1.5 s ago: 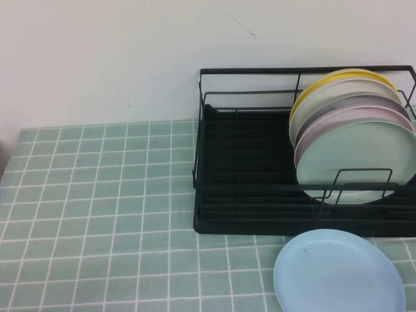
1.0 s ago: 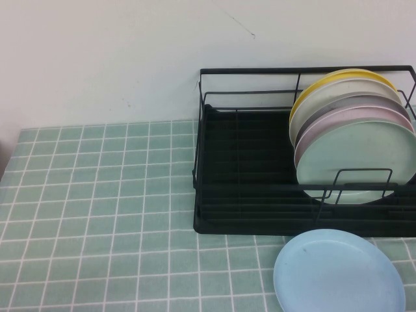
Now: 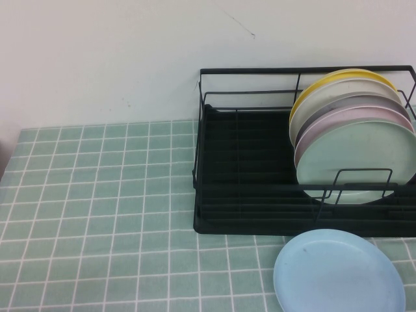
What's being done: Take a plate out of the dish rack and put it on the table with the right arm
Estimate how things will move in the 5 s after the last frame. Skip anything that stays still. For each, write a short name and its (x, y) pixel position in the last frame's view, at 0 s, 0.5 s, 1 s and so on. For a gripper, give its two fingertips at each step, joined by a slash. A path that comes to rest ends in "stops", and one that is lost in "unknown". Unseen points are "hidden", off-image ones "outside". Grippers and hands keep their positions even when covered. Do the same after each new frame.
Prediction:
pale green plate: (357, 162) (357, 162) (357, 162) (357, 162) (357, 162) (357, 162) (357, 162) (356, 160) (398, 84) (382, 163) (366, 242)
robot's right gripper: outside outside outside outside (402, 126)/(410, 110) (387, 132)/(393, 115) (387, 134)/(392, 118) (389, 129)/(391, 123) outside outside outside

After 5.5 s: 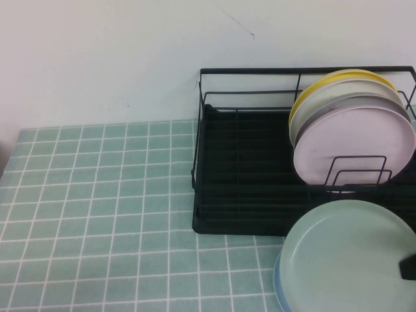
pale green plate: (352, 266) (345, 270) (342, 277) (339, 281) stops
robot's right gripper: (412, 266)/outside (397, 271)/(402, 271) (393, 273)/(407, 274) (415, 278)/outside outside outside outside outside outside stops

